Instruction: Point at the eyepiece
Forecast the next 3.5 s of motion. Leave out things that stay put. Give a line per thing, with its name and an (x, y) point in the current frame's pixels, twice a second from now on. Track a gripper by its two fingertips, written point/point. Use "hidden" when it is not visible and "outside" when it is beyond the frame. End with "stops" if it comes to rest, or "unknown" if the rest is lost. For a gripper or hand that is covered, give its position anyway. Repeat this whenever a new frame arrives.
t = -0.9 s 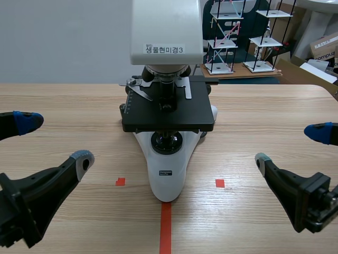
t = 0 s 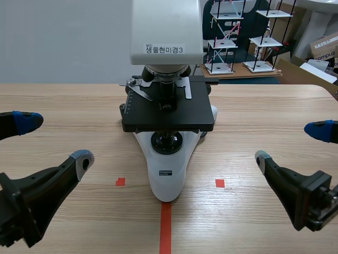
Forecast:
robot's right gripper: (267, 157)/(313, 130) (267, 158)/(313, 130) (267, 157)/(313, 129) (268, 151)/(314, 123) (268, 138)/(315, 110) stops

